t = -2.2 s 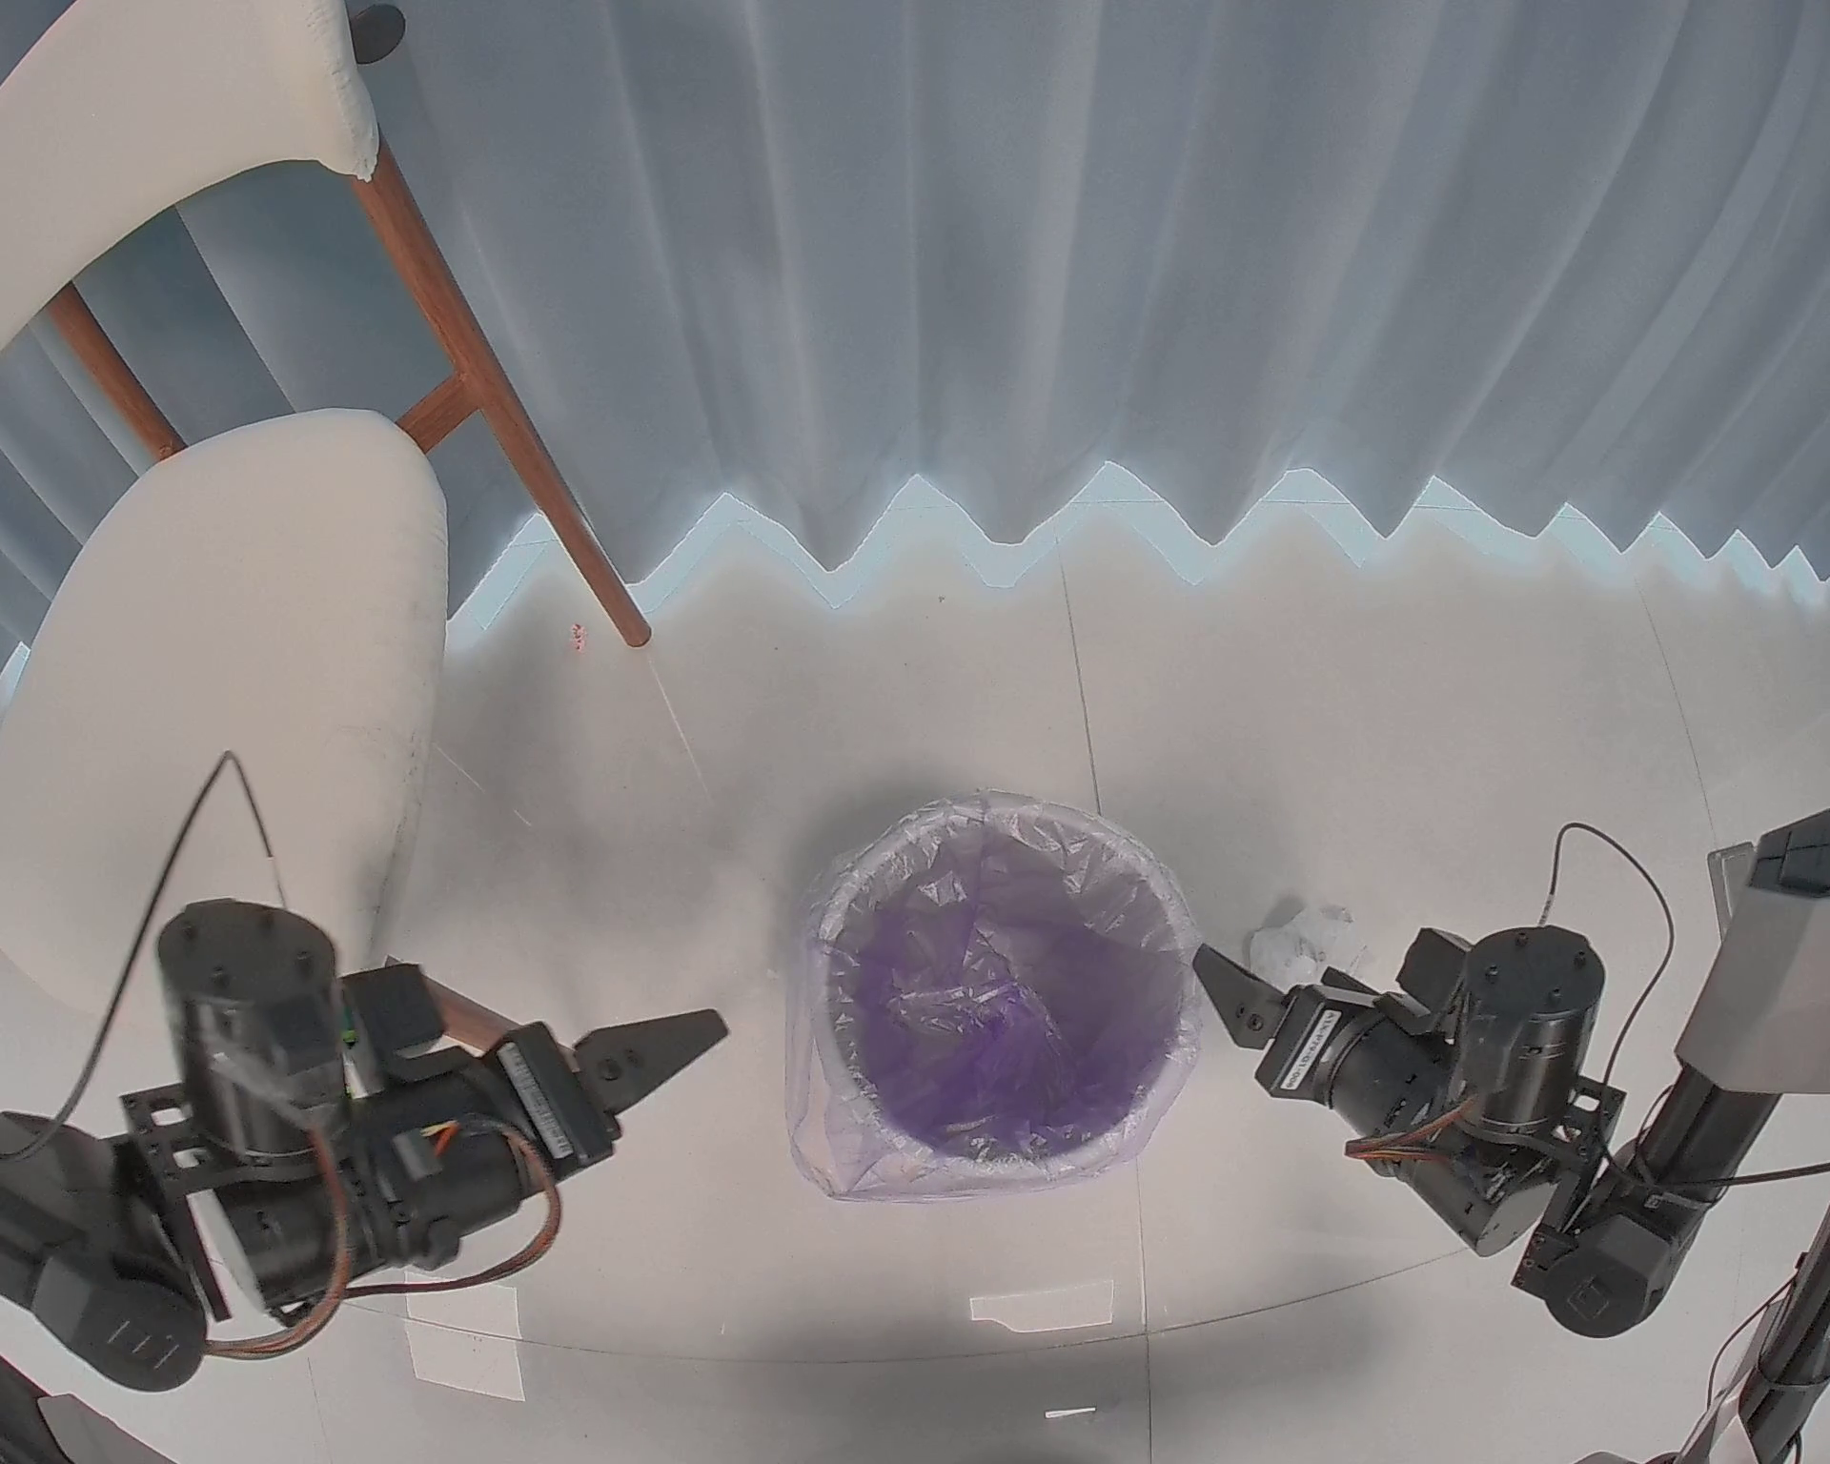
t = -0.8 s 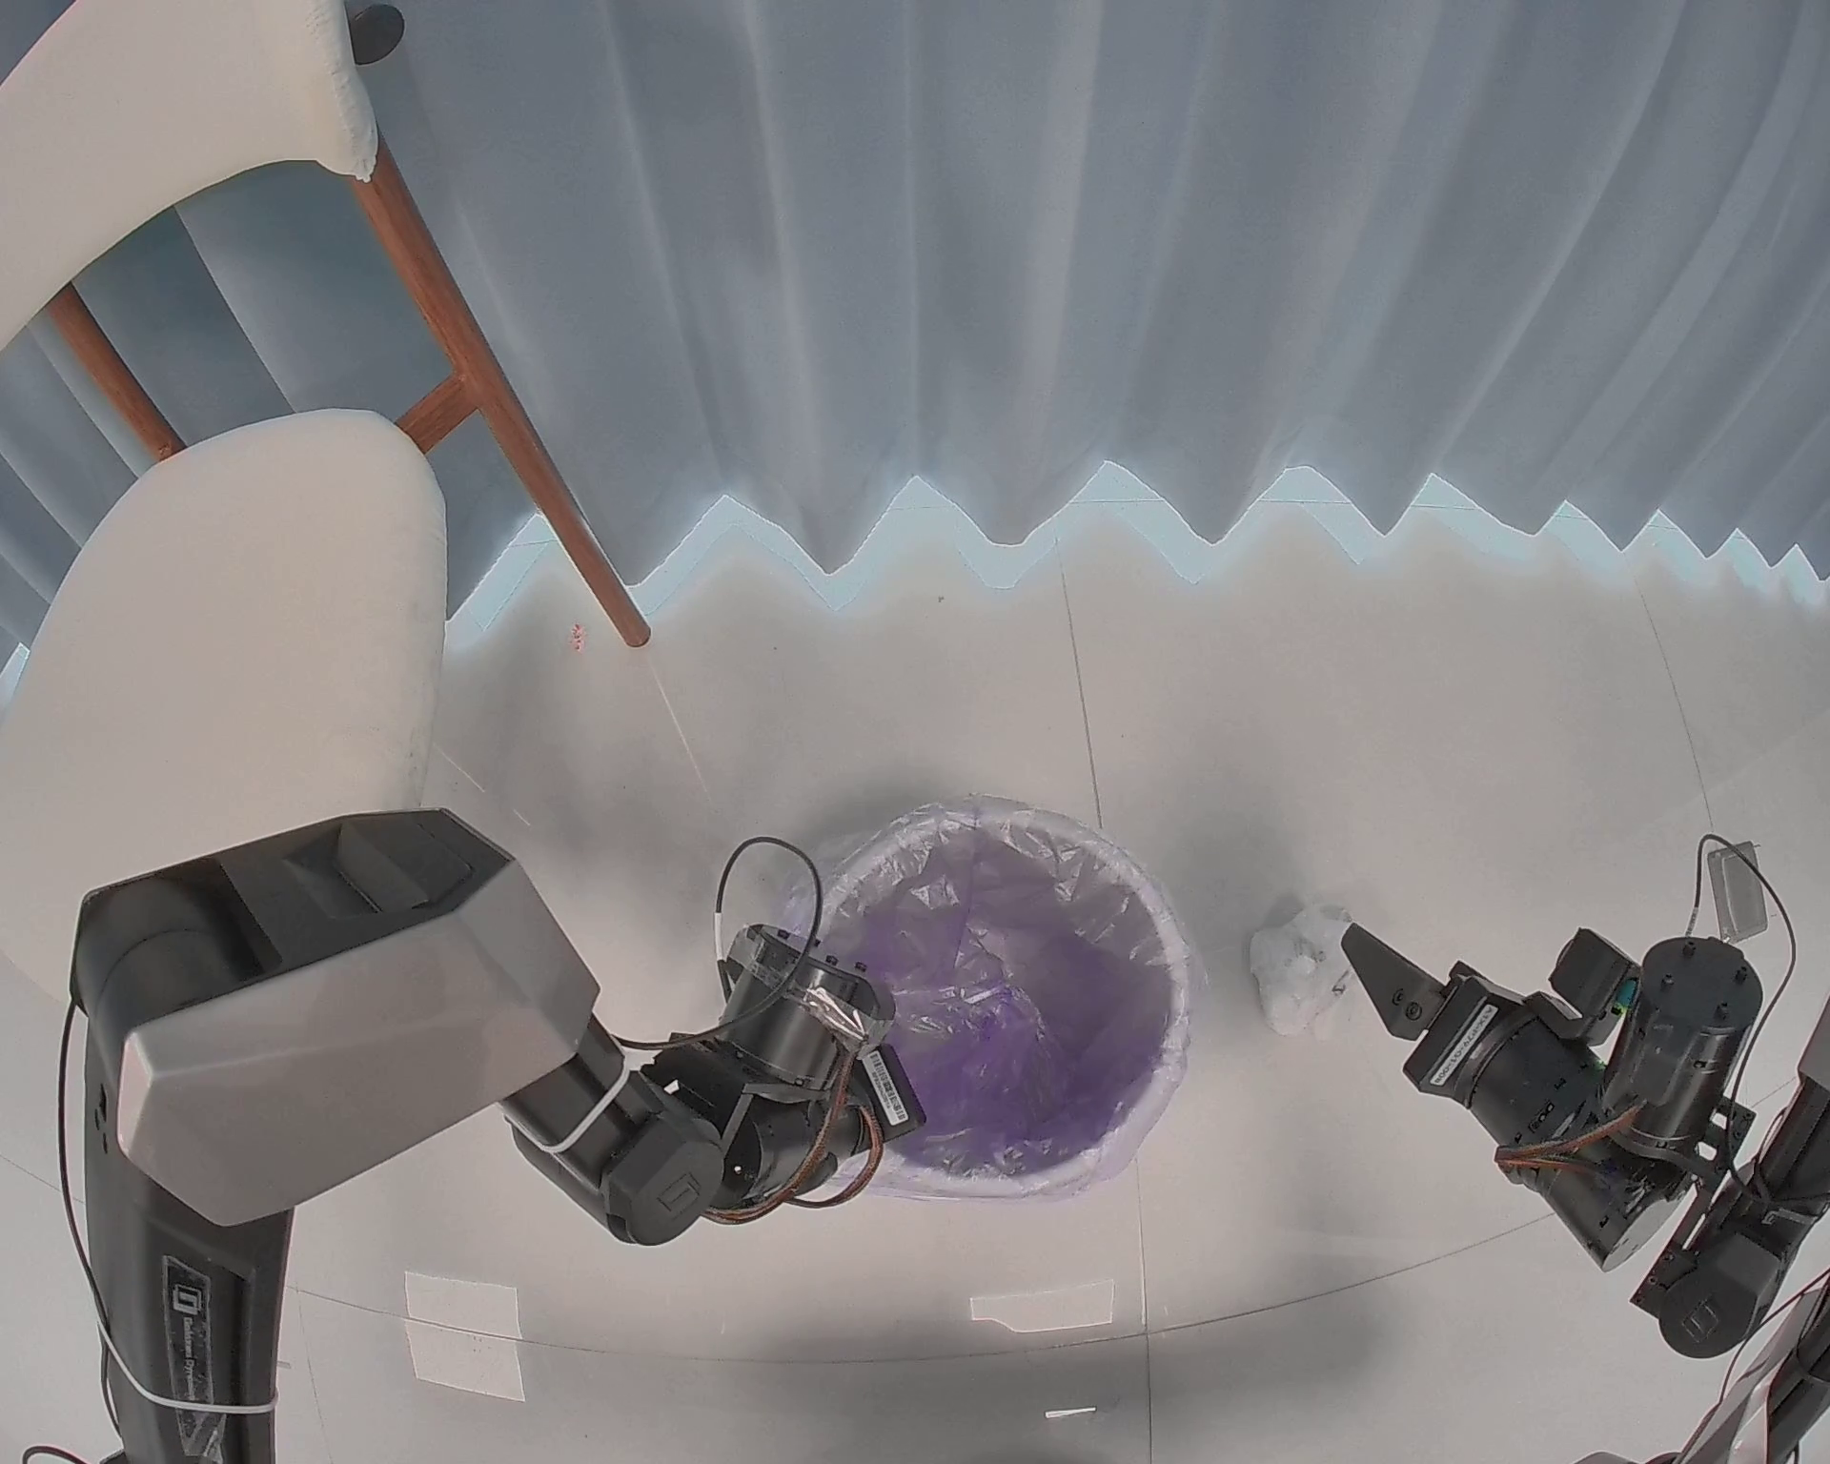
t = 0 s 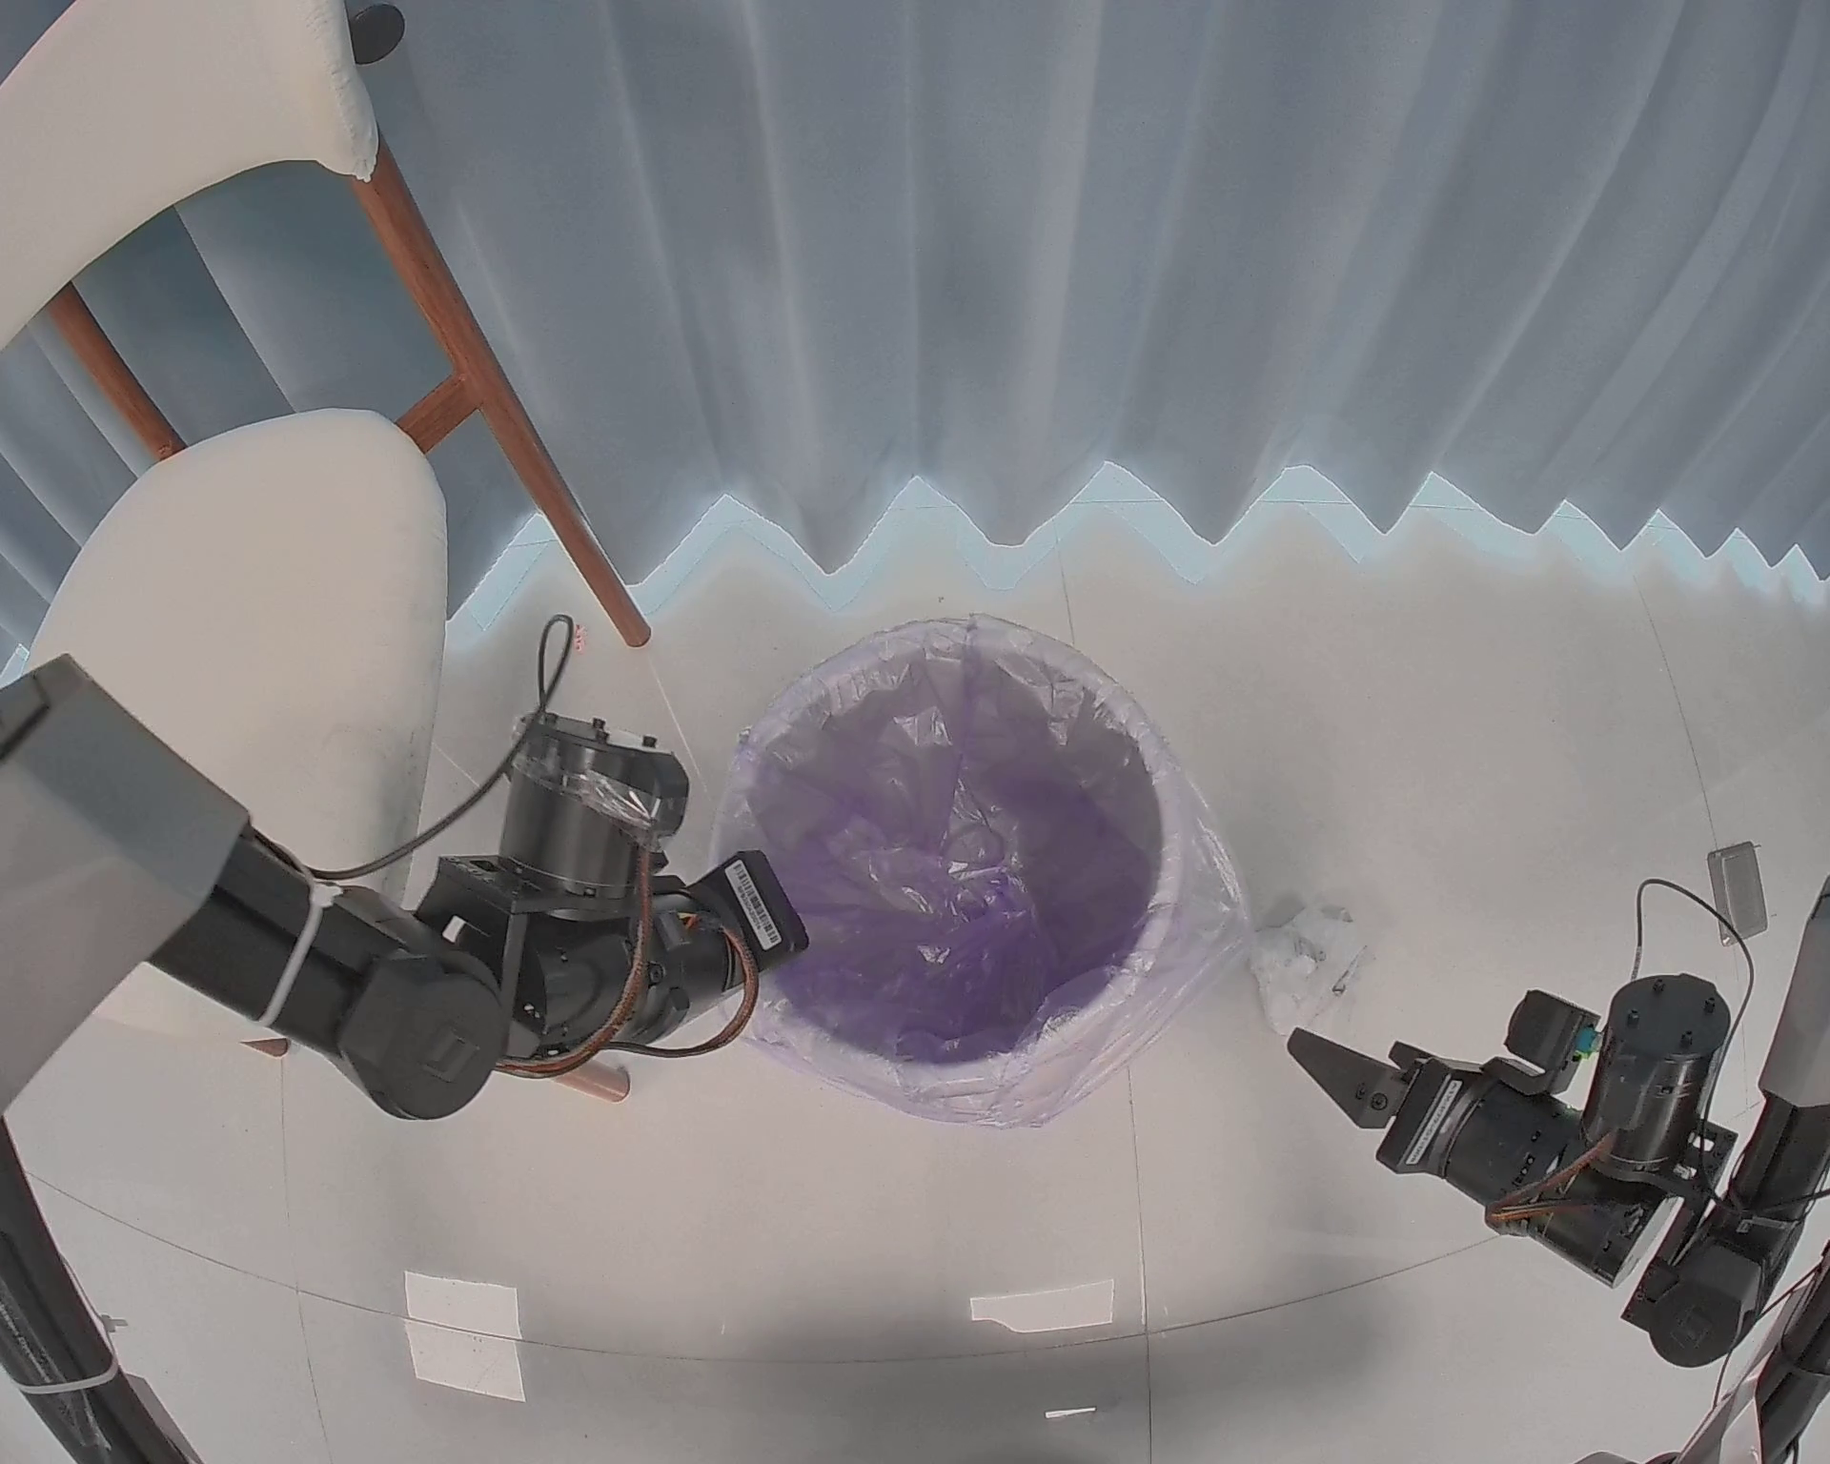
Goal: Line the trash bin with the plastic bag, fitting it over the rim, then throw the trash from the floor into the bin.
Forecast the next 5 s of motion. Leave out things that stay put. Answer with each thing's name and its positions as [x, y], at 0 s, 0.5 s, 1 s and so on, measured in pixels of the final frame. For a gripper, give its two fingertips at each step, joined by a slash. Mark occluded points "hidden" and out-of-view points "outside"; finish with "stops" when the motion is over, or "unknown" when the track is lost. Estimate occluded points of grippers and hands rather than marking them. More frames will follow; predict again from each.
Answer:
round trash bin: [958, 861] [965, 907] [971, 954] [978, 1001] [976, 1007] [981, 1011] [980, 1019] [979, 1040] [979, 1054] [982, 1057] [961, 1007]
purple plastic bag: [972, 869] [976, 915] [980, 961] [984, 1006] [981, 1016] [984, 1021] [984, 1027] [984, 1043] [982, 1054] [977, 1059] [954, 1015]
robot's left gripper: [782, 941]/[798, 931] [745, 973]/[763, 964] [769, 1039]/[787, 1031] [756, 1056]/[775, 1049] [754, 1055]/[773, 1050] [761, 1058]/[780, 1052] [762, 1059]/[781, 1054] [758, 1071]/[778, 1066] [749, 1087]/[768, 1083] [758, 1085]/[777, 1081] [742, 1057]/[761, 1053]
robot's right gripper: [1301, 1044]/[1398, 1059] [1252, 908]/[1343, 935] [1228, 859]/[1318, 889] [1278, 905]/[1364, 941] [1307, 1002]/[1391, 1010] [1273, 1045]/[1362, 1015] [1268, 994]/[1306, 985] [1289, 974]/[1293, 975] [1291, 1006]/[1295, 1008] [1263, 1031]/[1279, 1041] [1353, 981]/[1421, 1035]

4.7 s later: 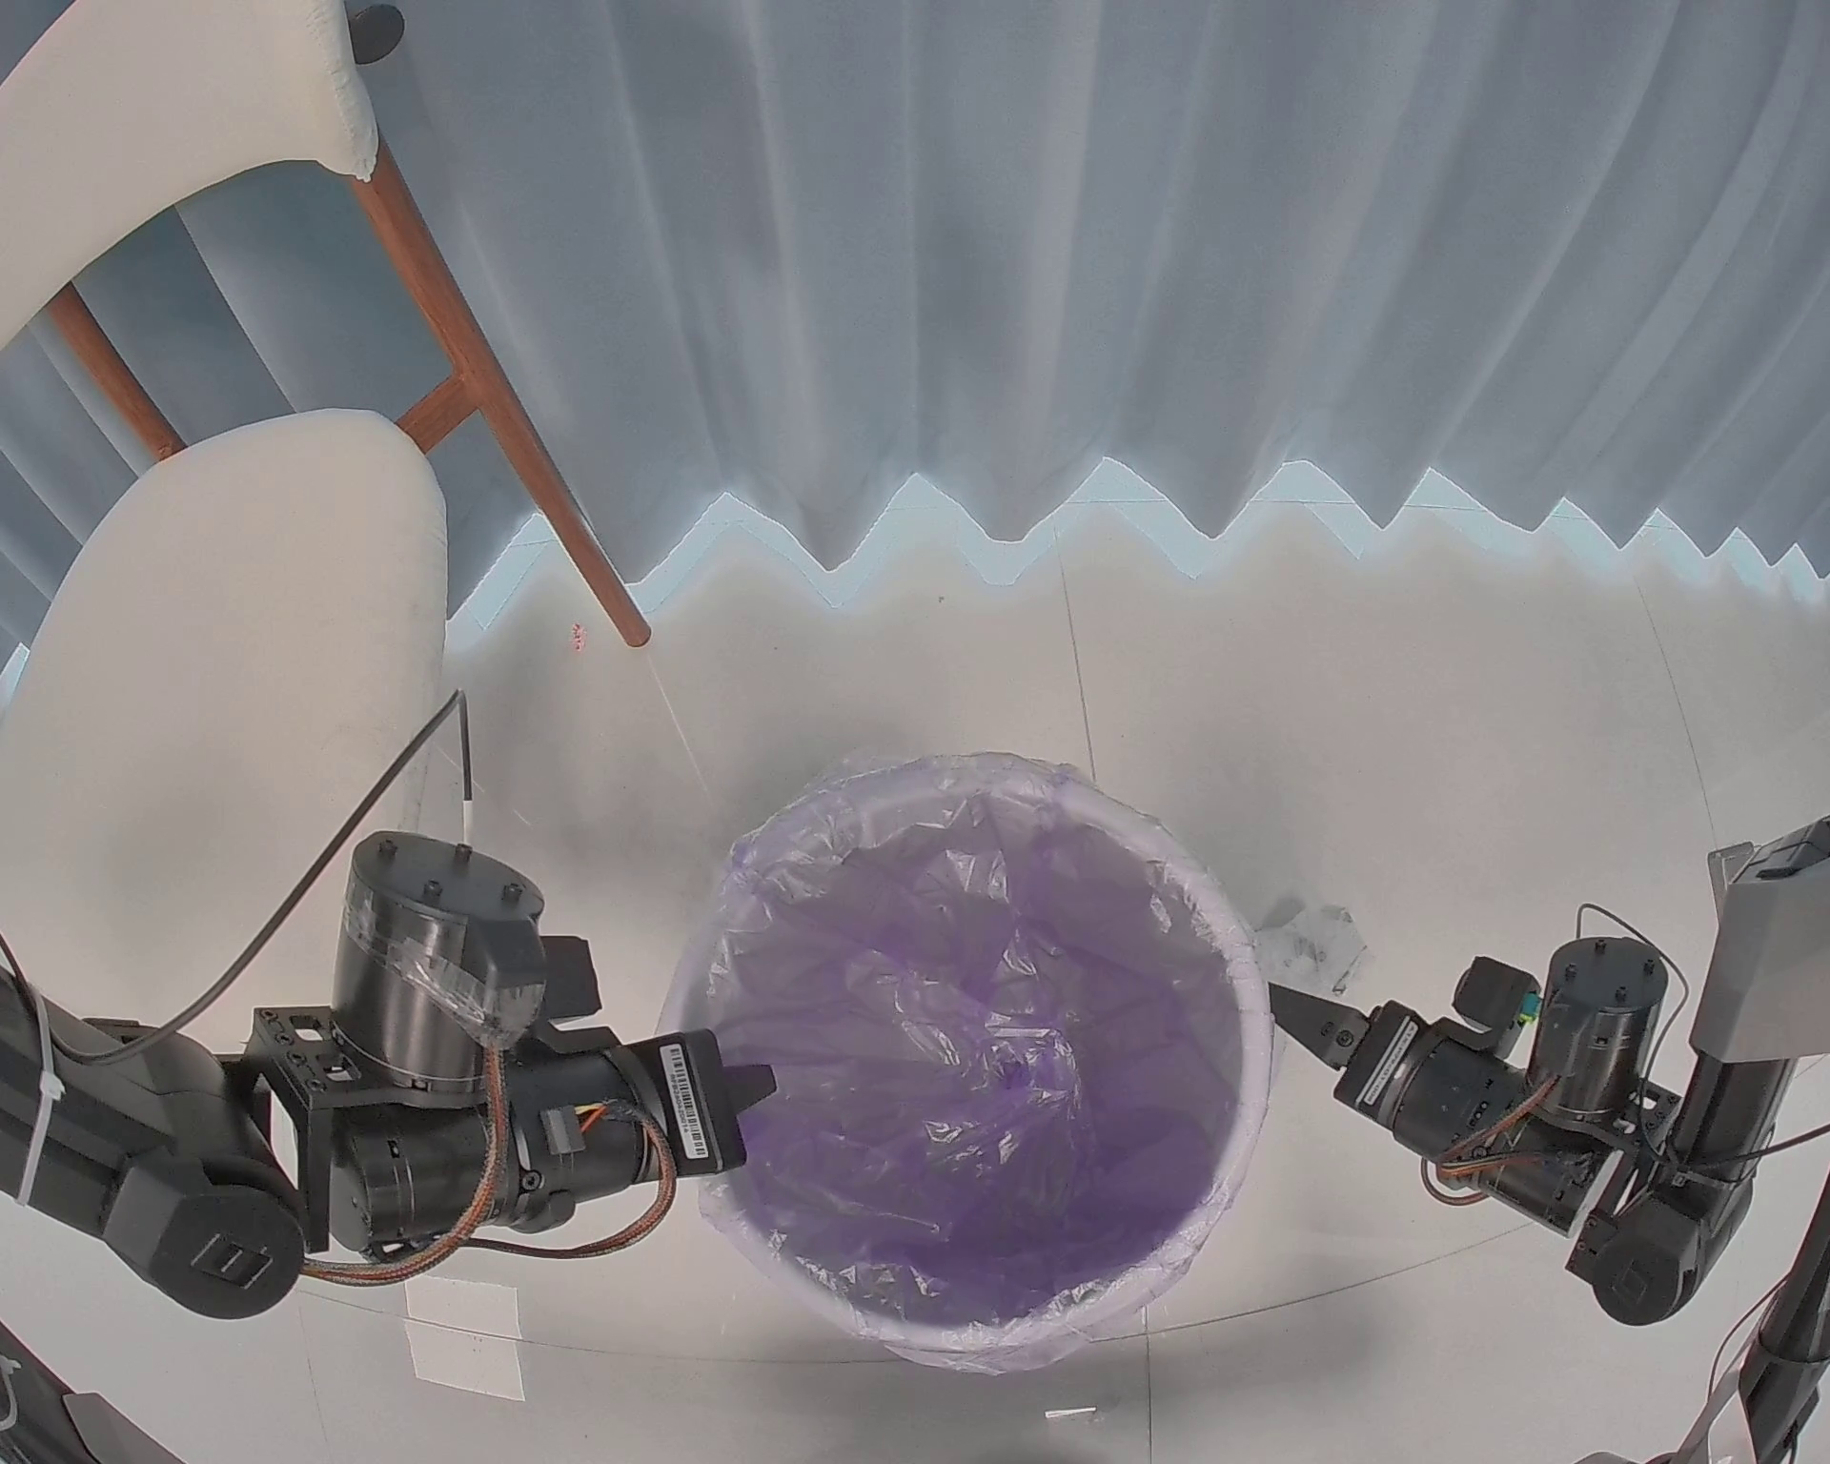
round trash bin: [984, 1058] [946, 972] [969, 912] [979, 926] [994, 922] [1006, 915] stops
purple plastic bag: [975, 1061] [941, 984] [964, 912] [976, 931] stops
robot's left gripper: [753, 1087]/[772, 1084] [735, 1018]/[754, 1013] [800, 953]/[816, 947] [818, 959]/[833, 954] [748, 962]/[870, 909] [626, 927]/[763, 859] [356, 980]/[456, 904] [260, 909]/[314, 799] [438, 1055]/[521, 989] [629, 1149]/[755, 1119] [689, 1152]/[811, 1143]
robot's right gripper: [1259, 1001]/[1326, 1045] [1422, 949]/[1489, 1010] [1479, 899]/[1541, 968] [1486, 891]/[1546, 961] [1488, 890]/[1549, 961] [1496, 888]/[1559, 958] [1549, 846]/[1625, 903] [1534, 865]/[1615, 912] [1410, 974]/[1508, 1007] [1373, 1006]/[1479, 1040] [1381, 995]/[1486, 1035]

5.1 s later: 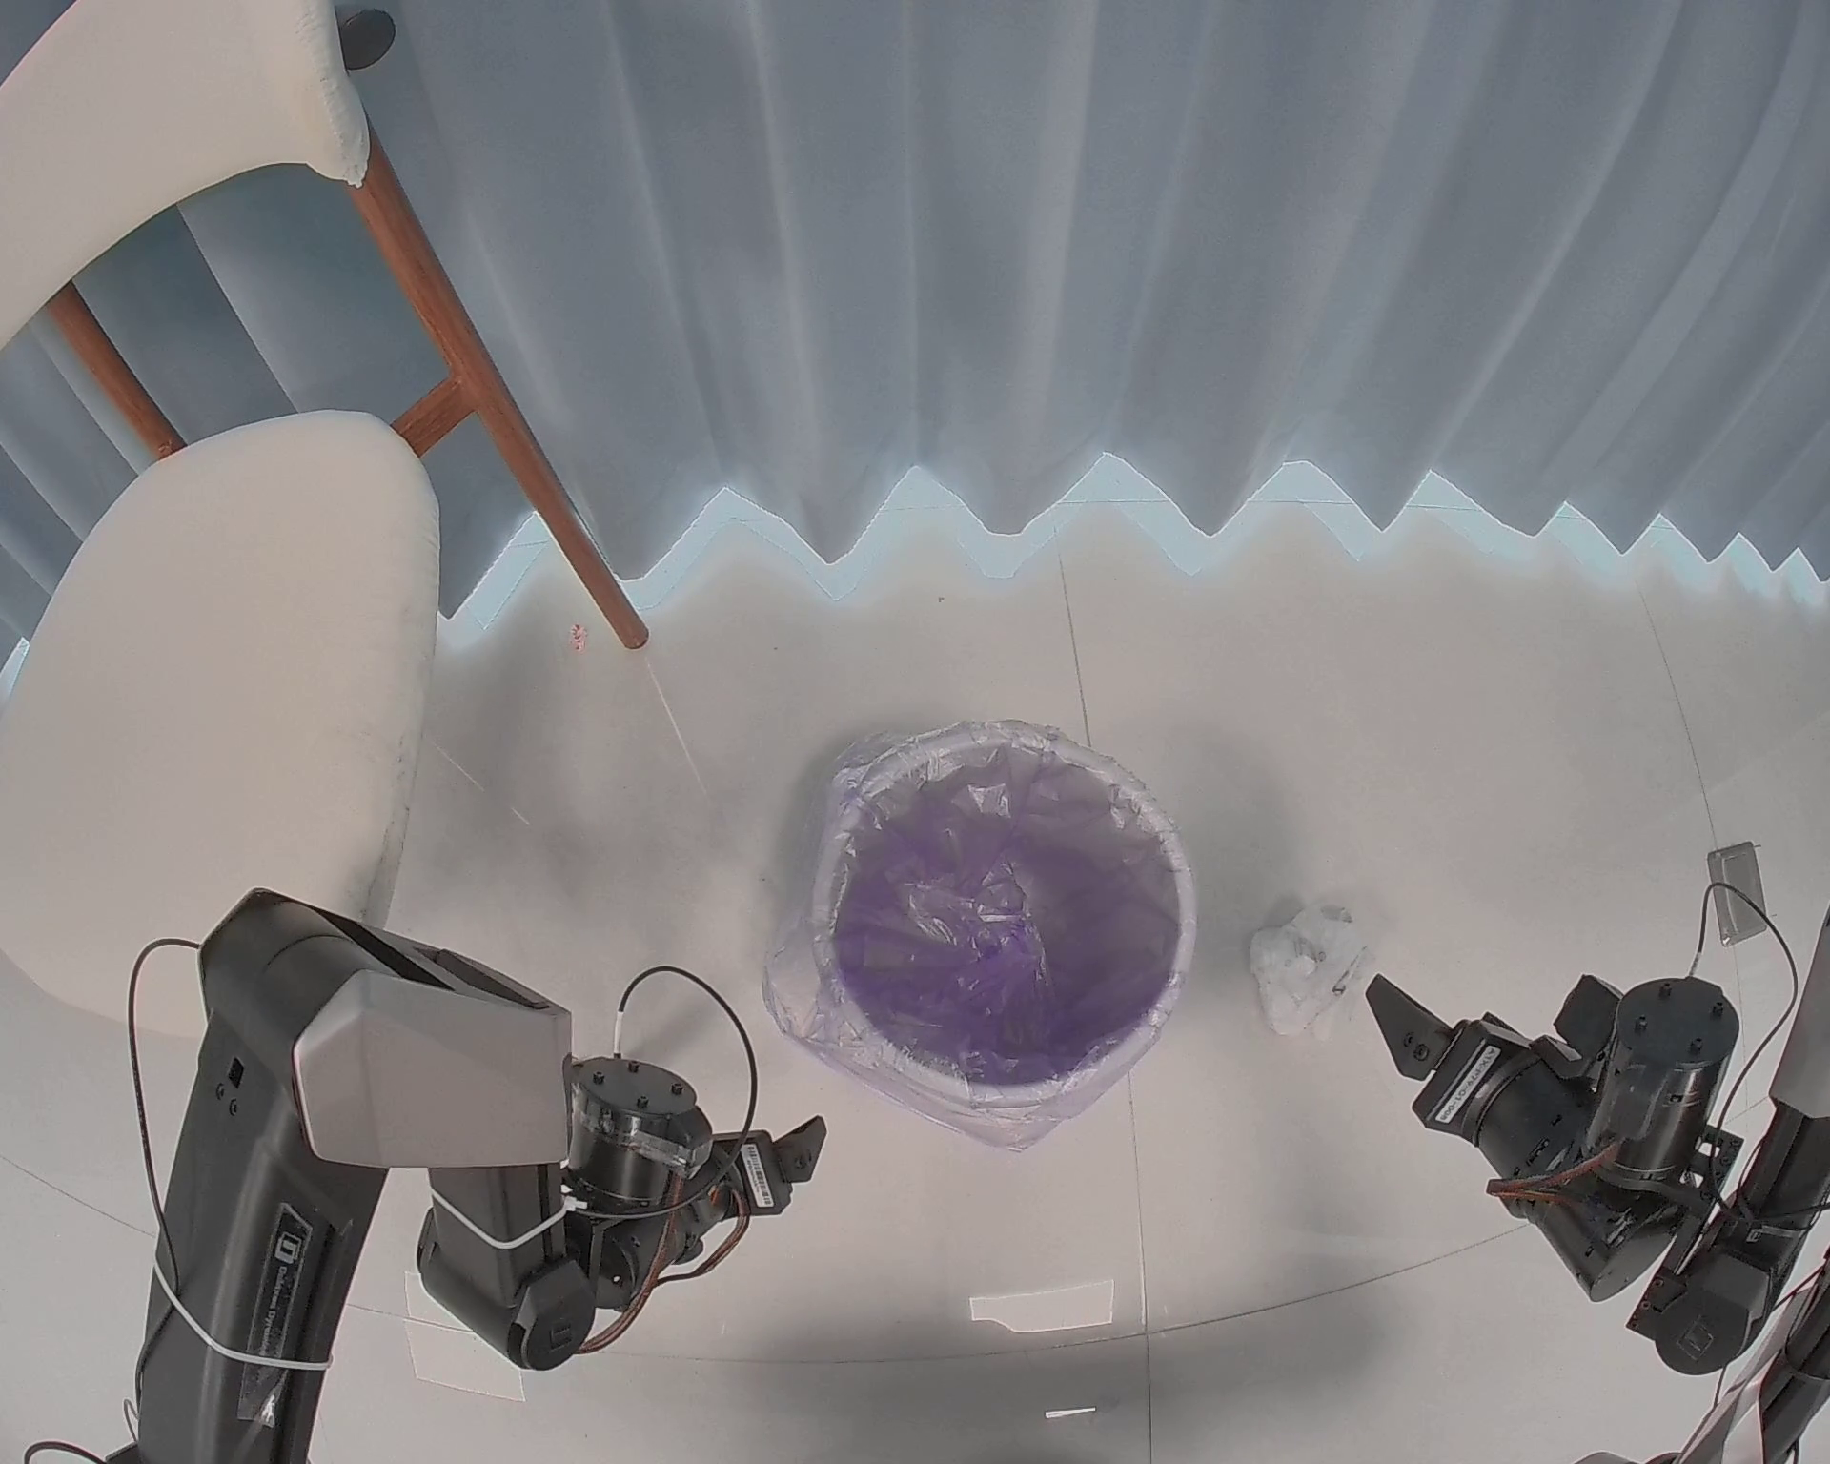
robot's left gripper: [695, 1140]/[816, 1129] [726, 1058]/[845, 1040] [725, 1038]/[846, 1018] [731, 1054]/[850, 1035] [749, 1055]/[869, 1037] [760, 1055]/[878, 1037] [755, 1067]/[874, 1042] [661, 1146]/[800, 1121] [492, 1119]/[616, 1089] [236, 1002]/[322, 950] [76, 1072]/[163, 1044]
robot's right gripper: [1382, 994]/[1486, 1034] [1391, 988]/[1494, 1029] [1394, 984]/[1496, 1028] [1392, 981]/[1494, 1025] [1395, 971]/[1496, 1018] [1412, 960]/[1510, 1010] [1415, 956]/[1512, 1007] [1388, 943]/[1483, 1002] [1411, 905]/[1495, 970] [1463, 781]/[1548, 848] [1489, 784]/[1588, 830]

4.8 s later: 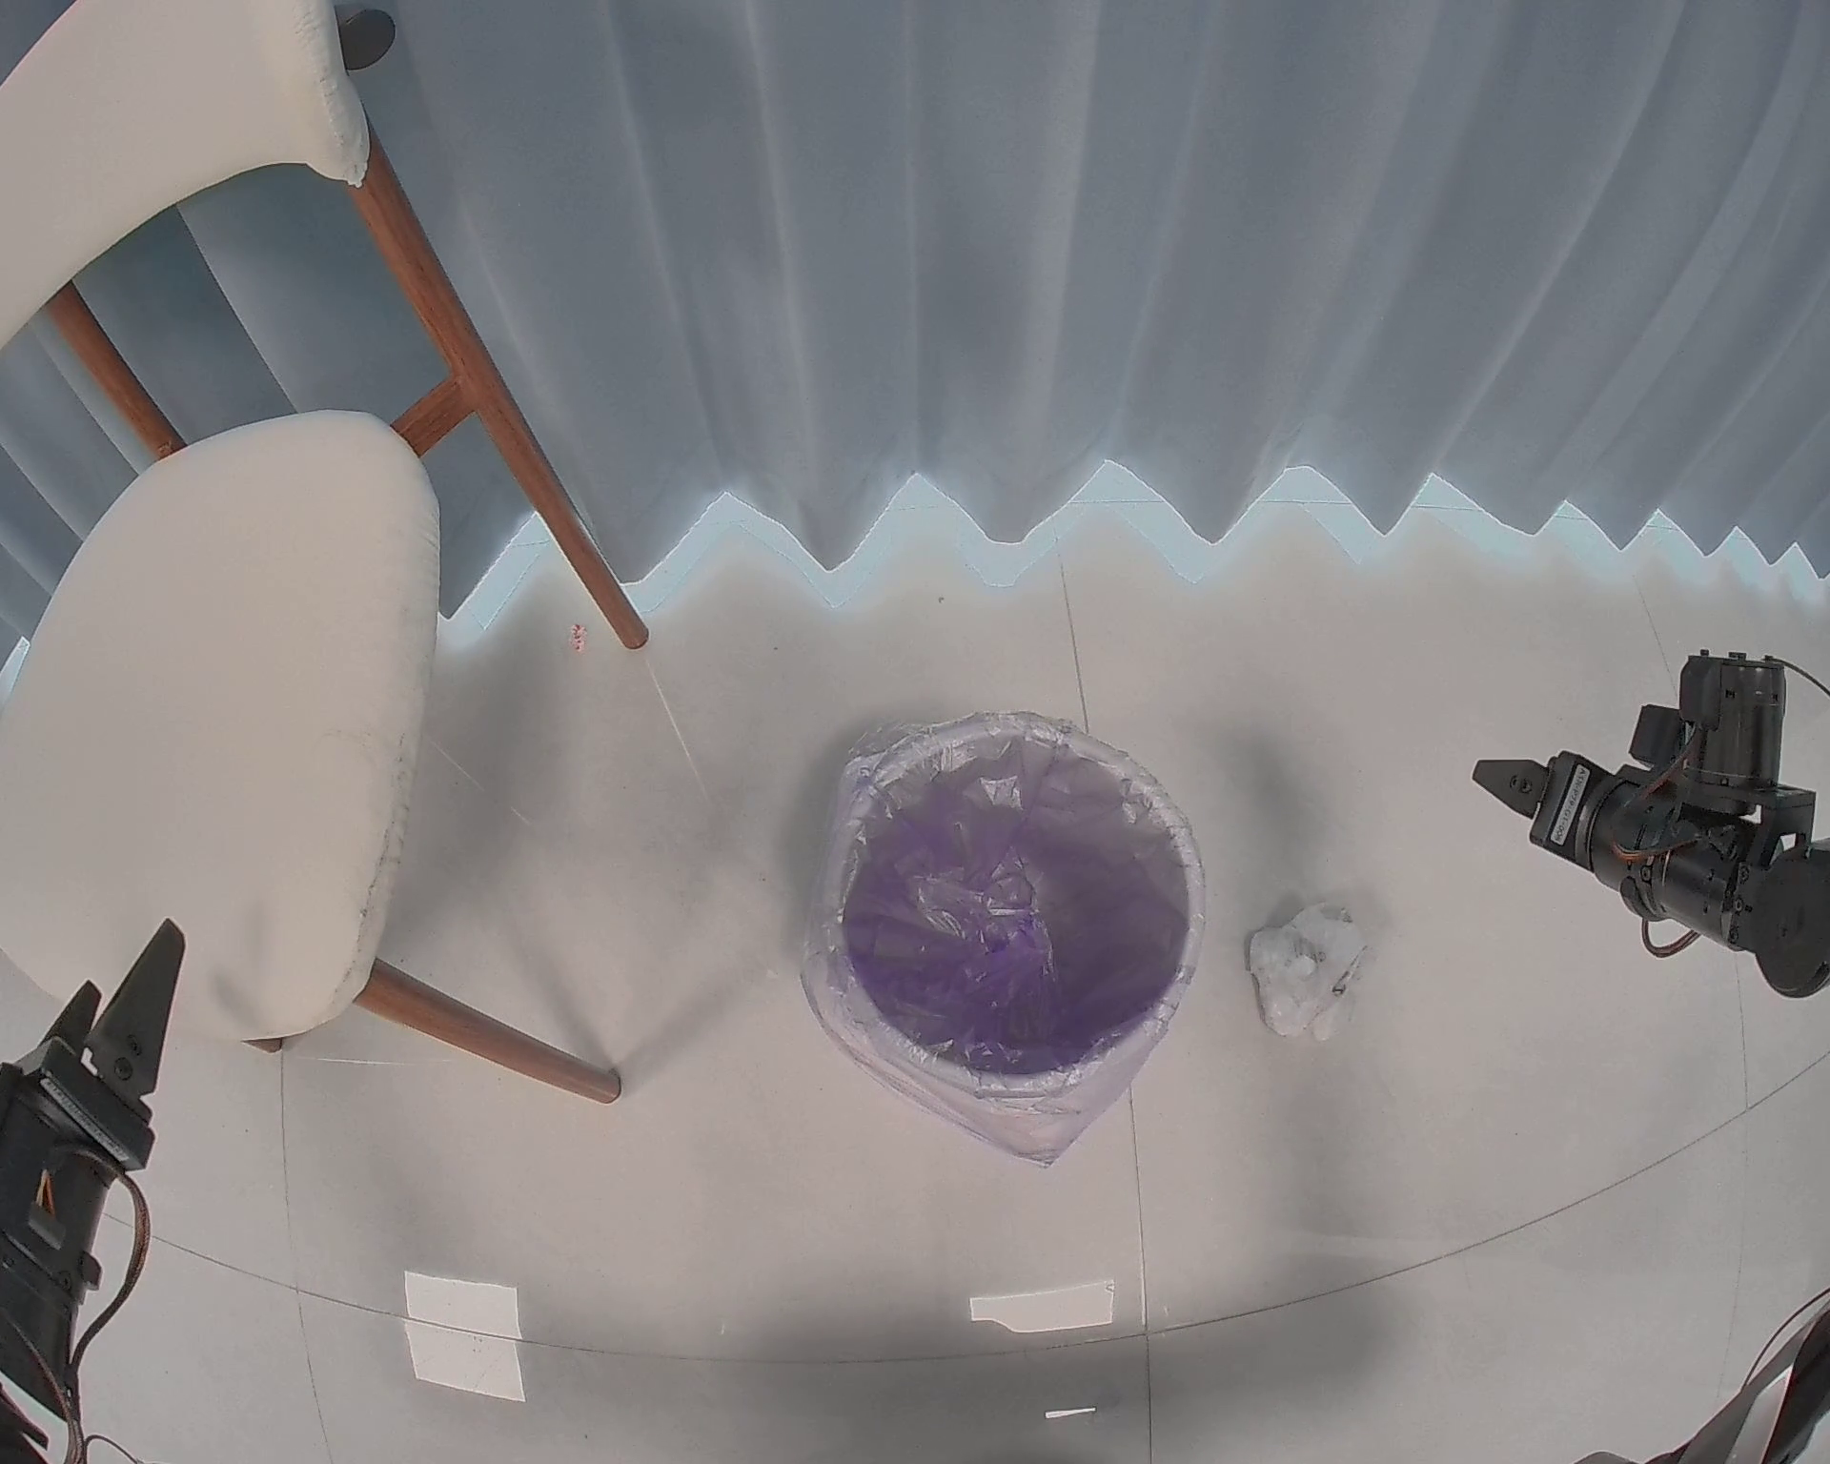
crumpled white paper: [1307, 969] [1307, 969] [1307, 969] [1307, 969] [1306, 972] [1308, 973] [1341, 969] [1451, 1035] [1484, 982] [1346, 792] [1144, 806]
robot's left gripper: [97, 988]/[177, 937] [70, 1206]/[175, 1220] [55, 1237]/[162, 1258] [91, 1236]/[219, 1302] stops
robot's right gripper: [1484, 780]/[1581, 828] [1474, 782]/[1573, 826] [1396, 855]/[1495, 877] [1330, 893]/[1427, 909] [1292, 920]/[1387, 933] [1327, 948]/[1335, 949] [1367, 939]/[1375, 940] [1496, 963]/[1506, 963] [1558, 1000]/[1568, 998] [1402, 723]/[1413, 722] [1169, 755]/[1182, 753]

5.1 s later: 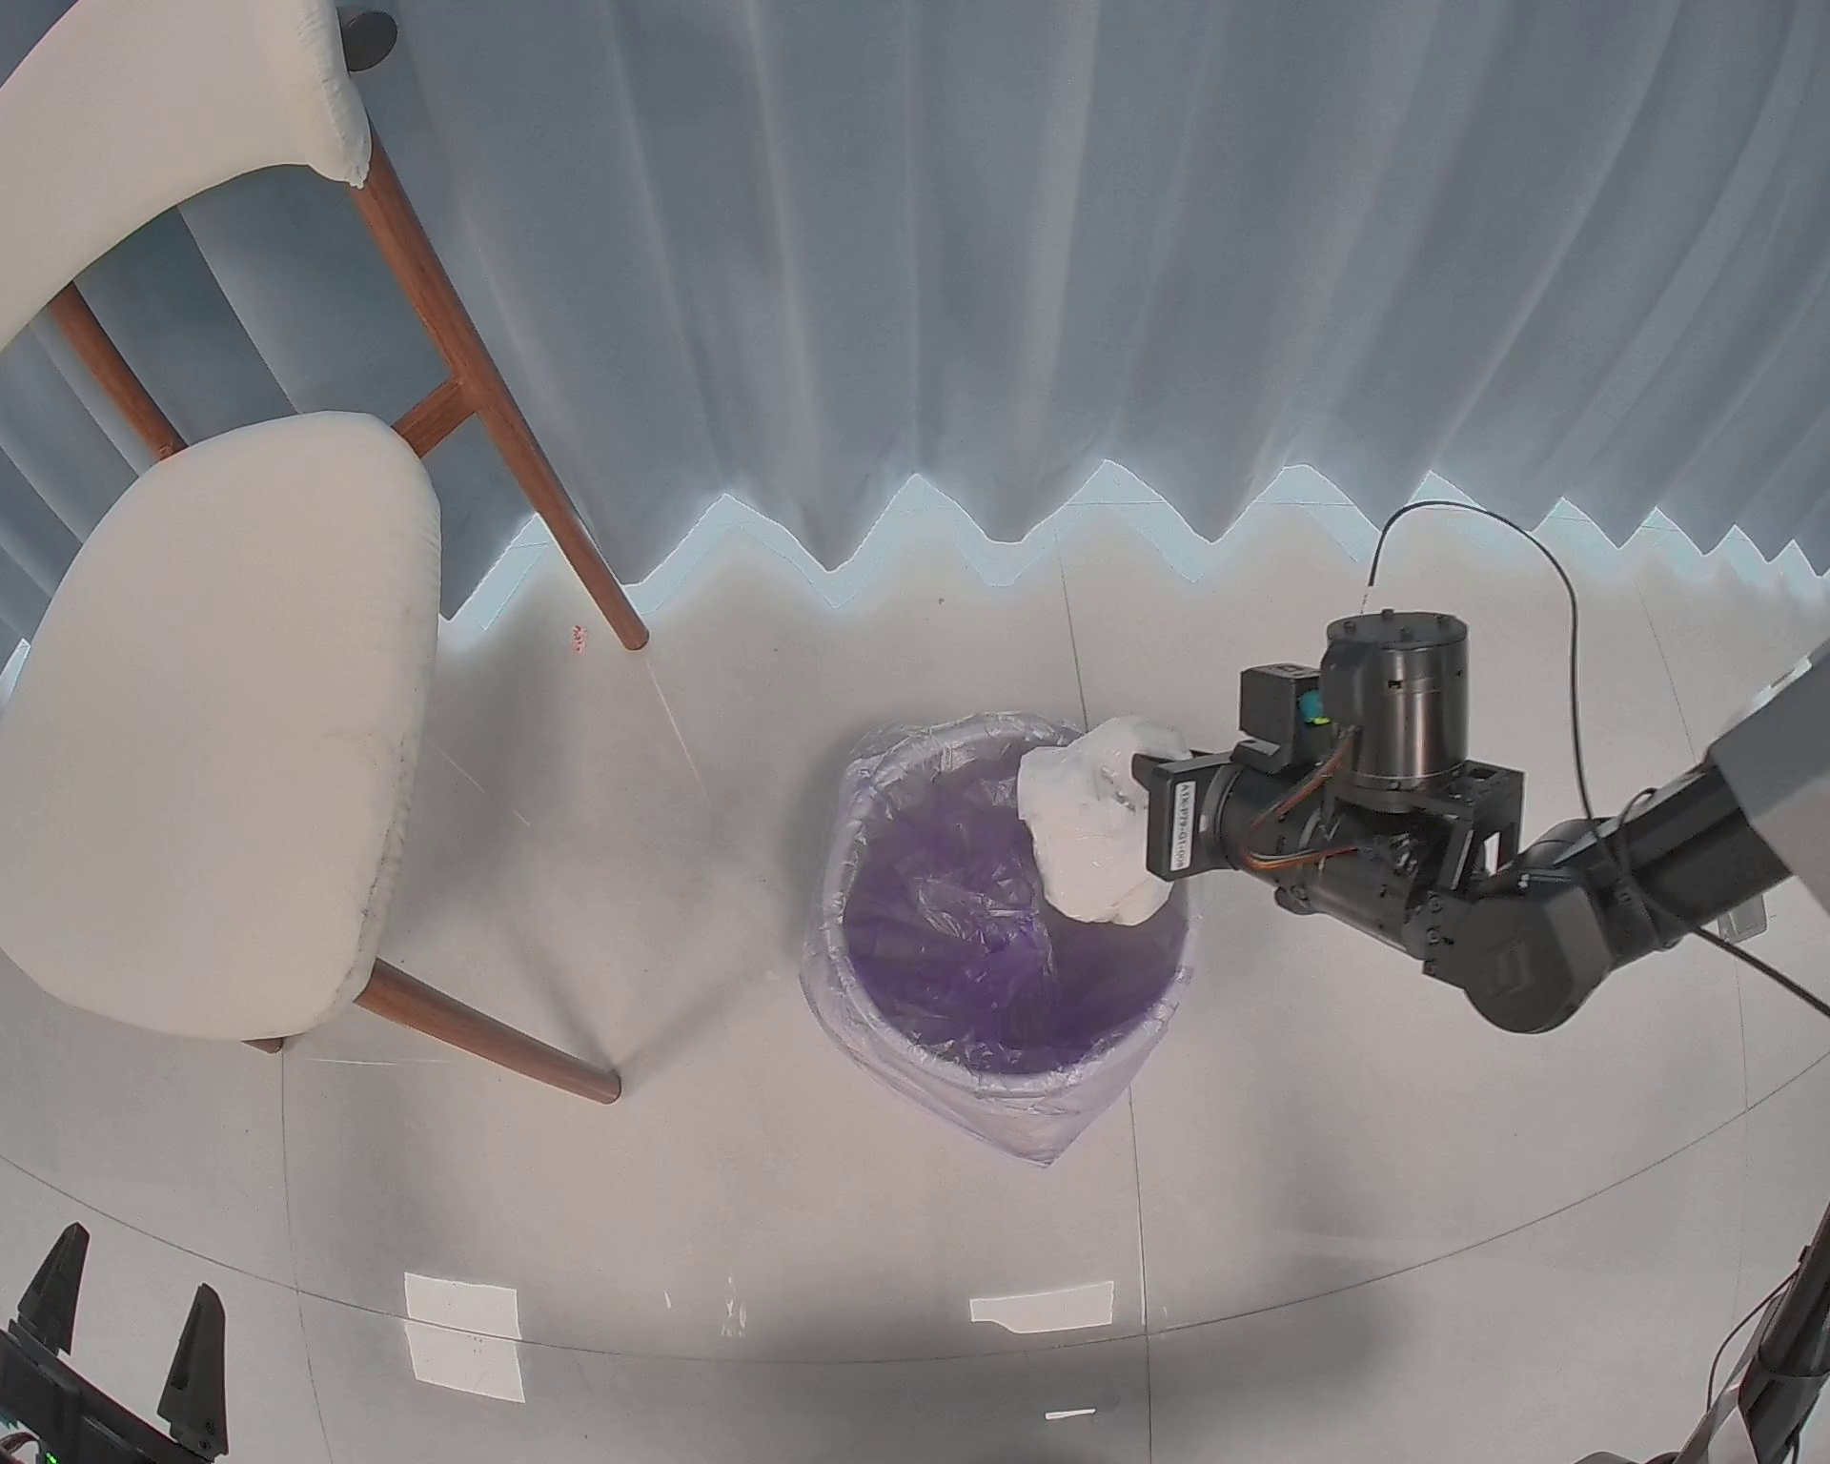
crumpled white paper: [1104, 821] [1054, 863] [1019, 894] [1010, 905] [1005, 917] [1003, 928] stops
robot's right gripper: [1143, 771]/[1155, 769] [1070, 808]/[1081, 806] [1047, 859]/[1058, 857] [1041, 864]/[1052, 861] [996, 879]/[1080, 856] [1018, 836]/[1149, 804] [1213, 825]/[1349, 794] [1497, 930]/[1614, 900] [1628, 1006]/[1735, 984] [1682, 1140]/[1782, 1104] [1724, 1208]/[1819, 1164]

